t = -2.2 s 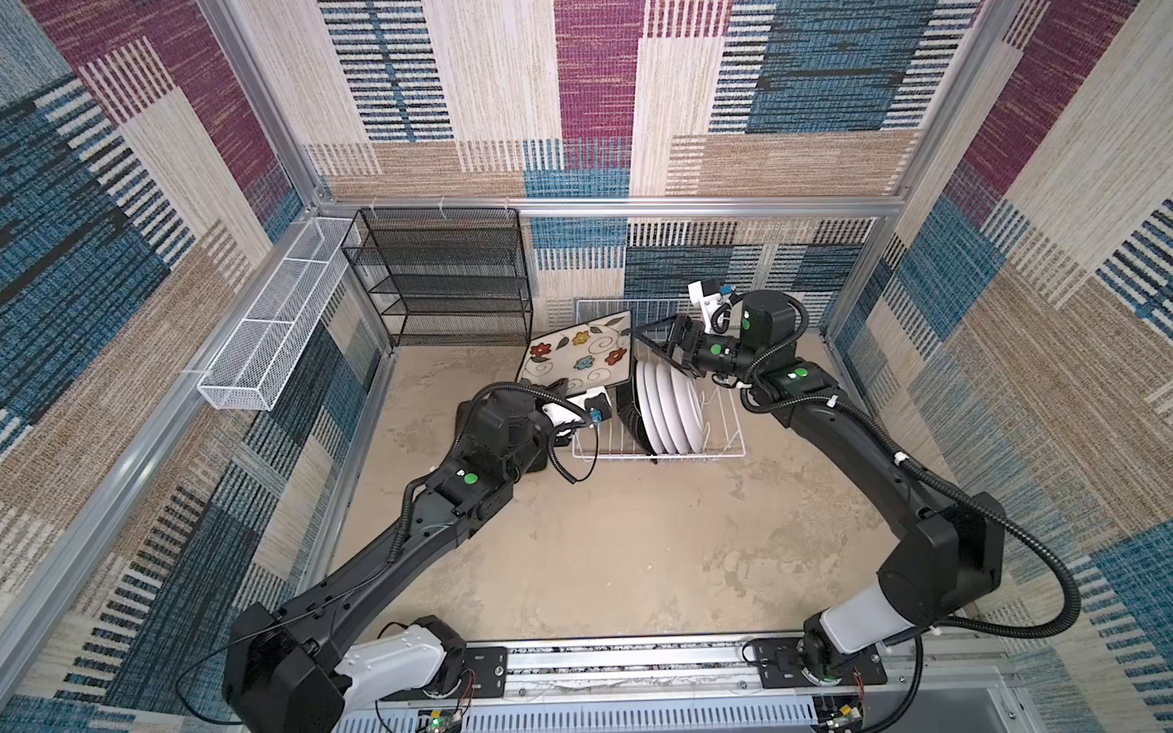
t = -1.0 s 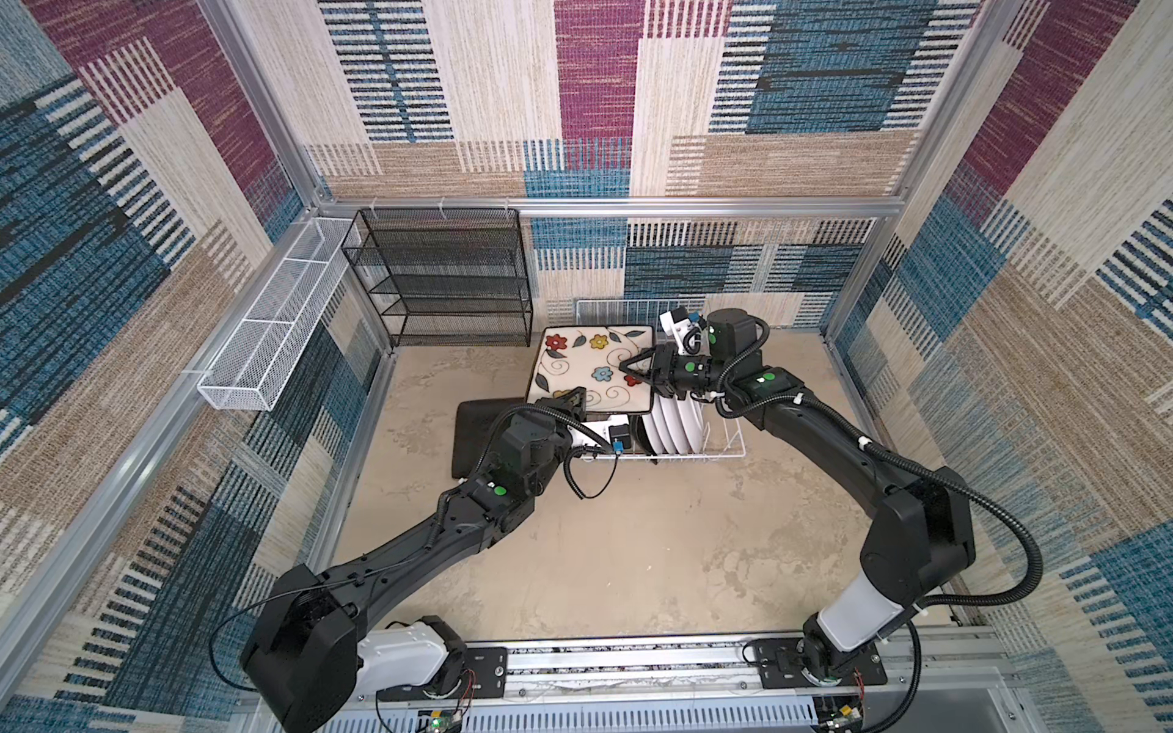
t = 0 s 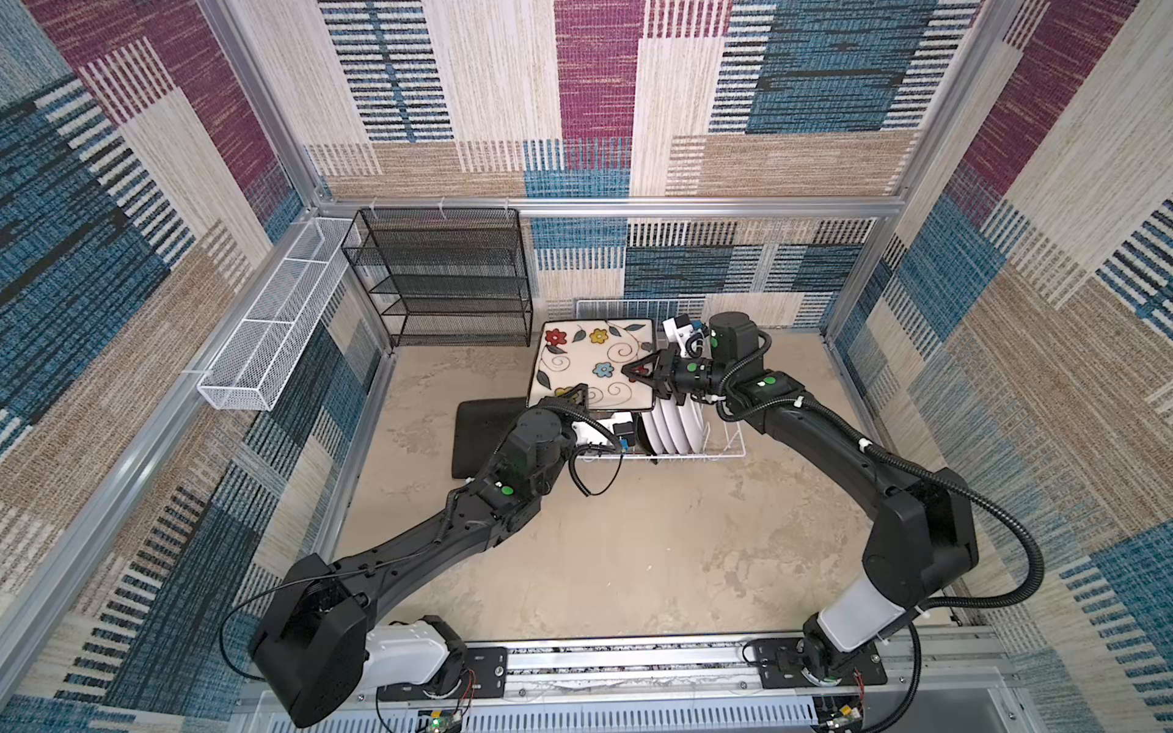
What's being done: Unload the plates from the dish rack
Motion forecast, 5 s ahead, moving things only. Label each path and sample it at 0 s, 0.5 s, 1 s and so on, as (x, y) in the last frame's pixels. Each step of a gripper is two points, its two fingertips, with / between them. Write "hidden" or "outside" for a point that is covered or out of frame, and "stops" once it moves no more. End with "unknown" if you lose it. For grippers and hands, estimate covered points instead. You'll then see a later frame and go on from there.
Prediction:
square floral plate: (594, 363) (596, 359) (598, 356) (623, 340) (629, 340) (629, 343) (621, 352) (612, 348) (605, 350) (605, 352) (590, 350)
robot's left gripper: (584, 385)/(585, 392) (583, 378)/(586, 391) (575, 367)/(588, 399) (547, 379)/(576, 417) (503, 352)/(554, 376) (522, 369)/(556, 360) (561, 374)/(578, 362) (576, 370)/(585, 360) (579, 371)/(581, 369) (578, 371)/(579, 368) (562, 367)/(564, 365)
robot's right gripper: (622, 370)/(625, 375) (623, 366)/(625, 370) (629, 360)/(631, 364) (652, 344)/(653, 349) (663, 346)/(665, 350) (658, 349)/(660, 352) (651, 355)/(652, 359) (640, 351)/(641, 355) (633, 355)/(633, 358) (631, 355)/(633, 360) (639, 330)/(650, 345)

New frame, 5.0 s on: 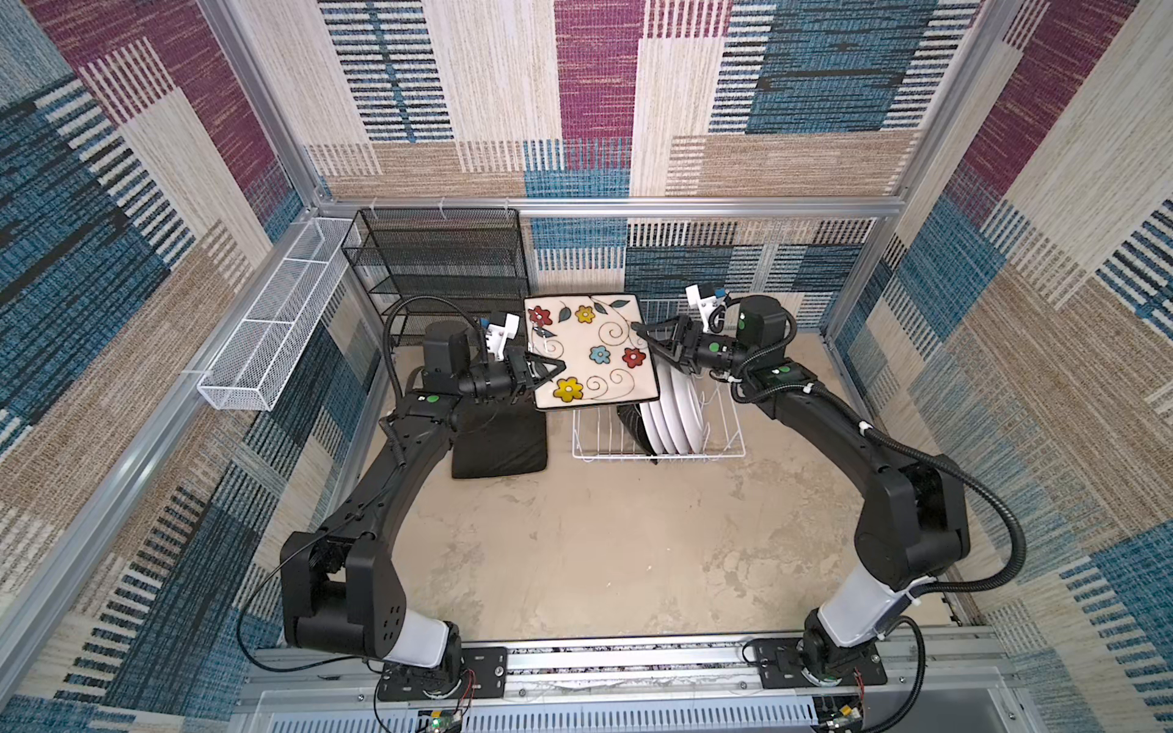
square floral plate: (590, 350) (554, 353) (515, 368) (499, 392) (499, 406) (498, 412) (497, 417) (499, 420) (498, 423) stops
robot's left gripper: (562, 367)/(564, 365) (526, 362)/(529, 360) (475, 382)/(480, 379) (469, 403)/(474, 401) (471, 417)/(476, 414) (473, 420)/(477, 418) (473, 428)/(476, 426) (475, 431)/(478, 428) (474, 435)/(477, 432) (465, 447)/(472, 440) (461, 454)/(470, 446)
robot's right gripper: (639, 330)/(650, 345) (655, 327)/(681, 321) (636, 372)/(670, 345) (637, 387)/(672, 356) (638, 393)/(672, 362) stops

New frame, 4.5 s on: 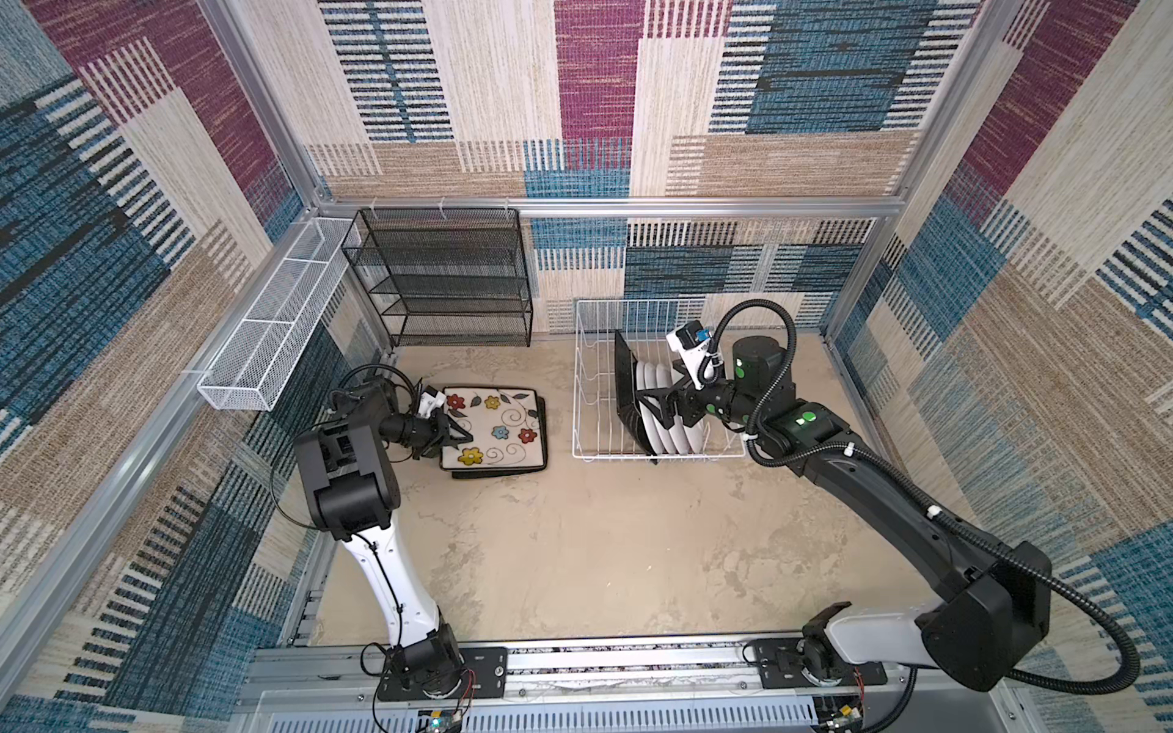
robot's left gripper: (465, 447)/(472, 440) (461, 454)/(470, 446) (458, 455)/(471, 444) (440, 454)/(462, 441) (446, 431)/(472, 420) (487, 399)/(522, 393) (527, 397)/(565, 394) (570, 399)/(604, 396) (607, 386)/(634, 382) (620, 389)/(638, 386) (625, 390)/(639, 387)
robot's right gripper: (637, 394)/(672, 365) (638, 393)/(674, 365) (639, 393)/(675, 366) (640, 393)/(677, 365) (646, 386)/(685, 361) (659, 379)/(703, 361) (664, 381)/(708, 369) (668, 394)/(711, 387) (683, 393)/(727, 389) (691, 392)/(735, 390) (694, 392)/(737, 390)

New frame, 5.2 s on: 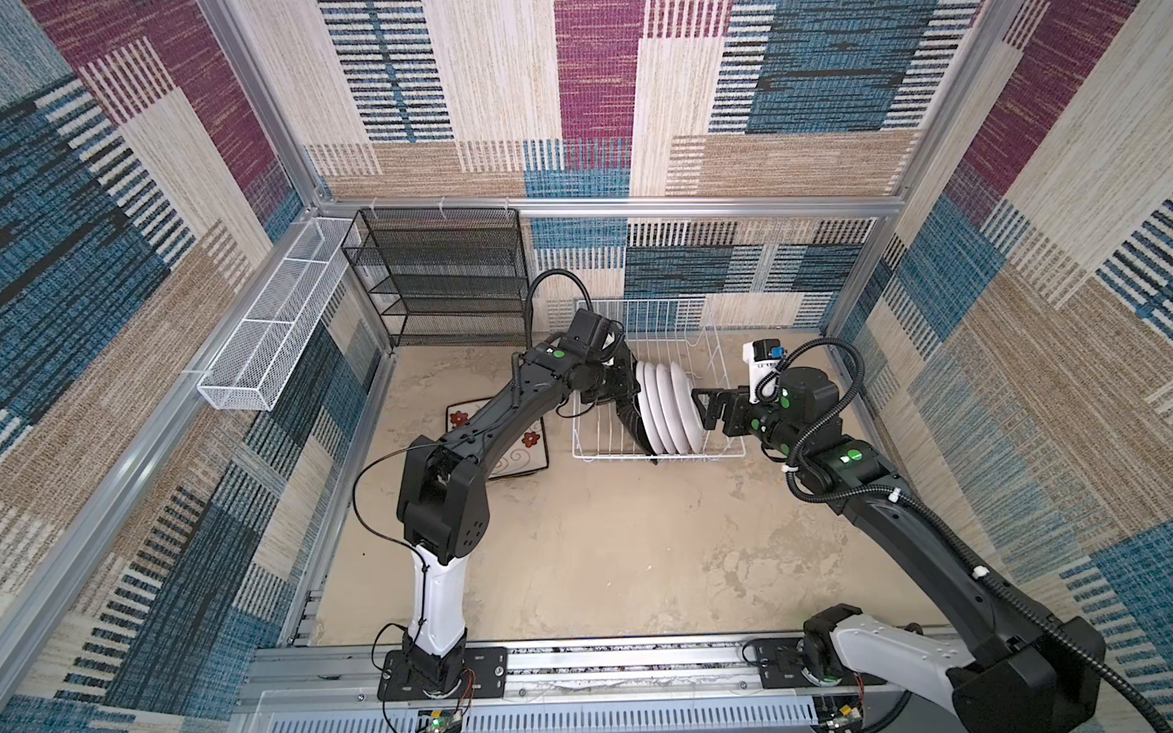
square floral plate: (630, 394) (630, 394) (629, 394) (629, 396) (628, 397) (626, 391) (616, 384) (602, 376) (593, 364) (594, 360) (610, 370)
robot's left gripper: (626, 393)/(641, 389) (629, 396)/(641, 392) (632, 395)/(638, 393) (633, 397)/(639, 394) (632, 396)/(638, 393) (628, 390)/(635, 387) (615, 385)/(621, 382) (600, 377)/(607, 375) (585, 366)/(592, 367) (578, 384)/(584, 391) (582, 398)/(585, 405)
robot's right gripper: (694, 392)/(738, 390) (695, 392)/(739, 390) (697, 391)/(740, 388) (698, 391)/(741, 389) (698, 390)/(742, 388) (697, 386)/(740, 383) (694, 379)/(737, 378) (689, 368)/(731, 370) (672, 360)/(705, 364) (662, 333)/(683, 346) (648, 341)/(664, 357)

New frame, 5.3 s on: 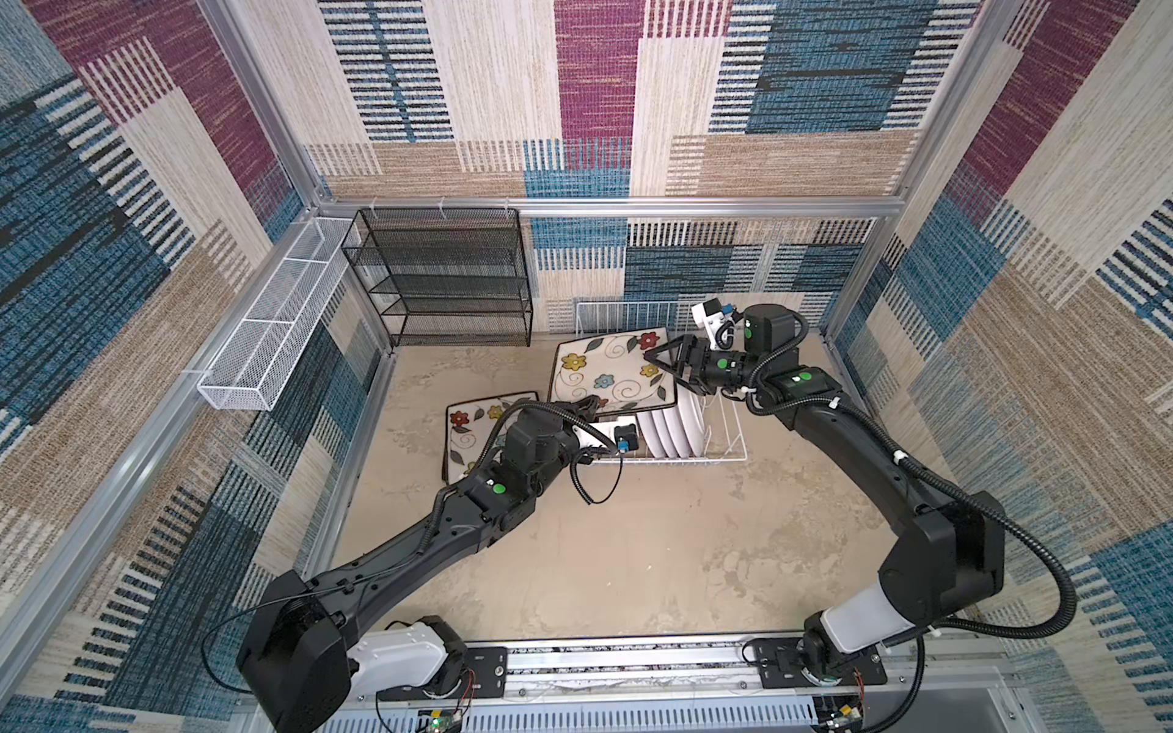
square floral plate: (612, 372) (612, 375) (612, 373) (614, 372) (626, 362) (633, 355) stops
robot's left gripper: (593, 395)/(595, 402) (594, 399)/(595, 406) (593, 400)/(594, 407) (591, 390)/(597, 410) (573, 378)/(596, 418) (537, 375)/(578, 412) (516, 350)/(551, 350) (561, 362)/(579, 348) (597, 369)/(607, 356) (608, 368)/(611, 363) (607, 363)/(609, 360)
robot's right gripper: (645, 355)/(660, 370) (642, 370)/(651, 380) (636, 378)/(639, 383) (640, 375)/(642, 379) (655, 362)/(657, 366) (670, 352)/(672, 356) (674, 351)/(676, 355) (670, 354)/(672, 358) stops

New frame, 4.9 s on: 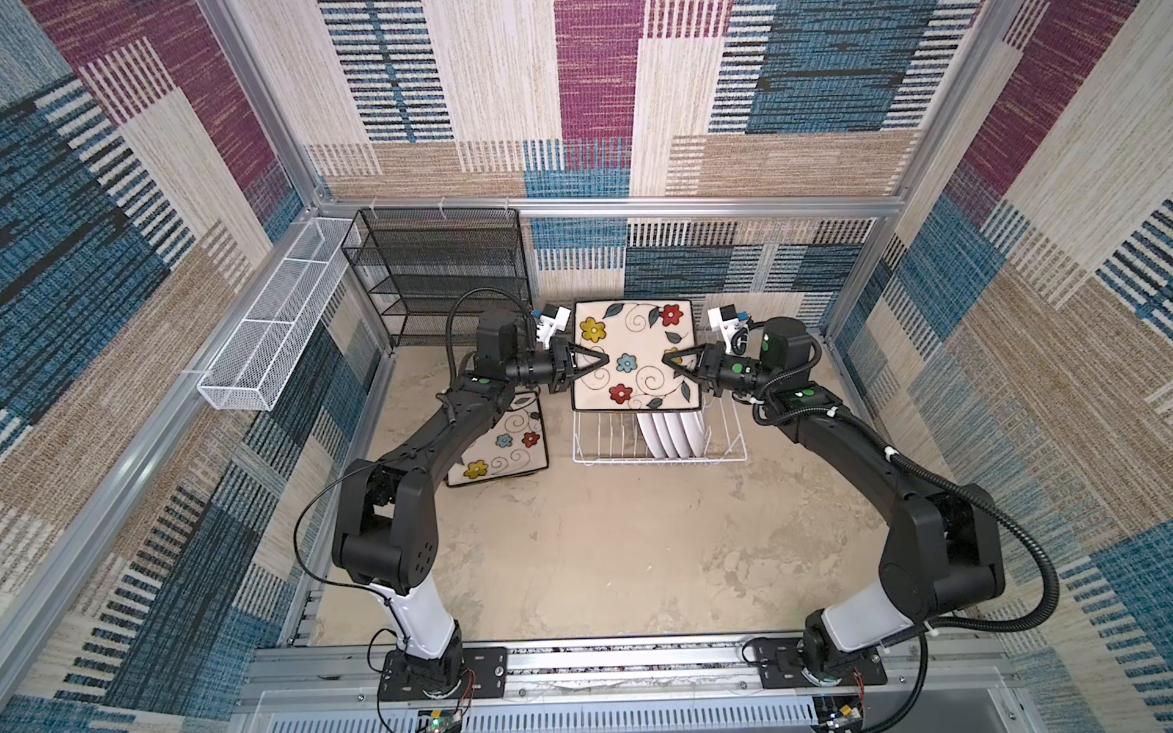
square floral plate: (634, 354) (625, 359) (600, 363) (538, 381) (506, 405) (497, 412) (494, 415) (492, 418) stops
robot's left gripper: (608, 364)/(610, 360) (597, 365)/(599, 362) (572, 365)/(576, 362) (509, 387)/(515, 384) (474, 415)/(480, 412) (468, 419)/(473, 415) (466, 420)/(471, 416) (463, 422)/(467, 419) (469, 428)/(472, 424) (472, 431)/(475, 428) (466, 441)/(471, 434)
robot's right gripper: (663, 358)/(665, 361) (677, 340)/(695, 351) (705, 352)/(744, 352) (695, 382)/(734, 365) (667, 396)/(703, 371) (663, 391)/(699, 367) (663, 394)/(700, 370) stops

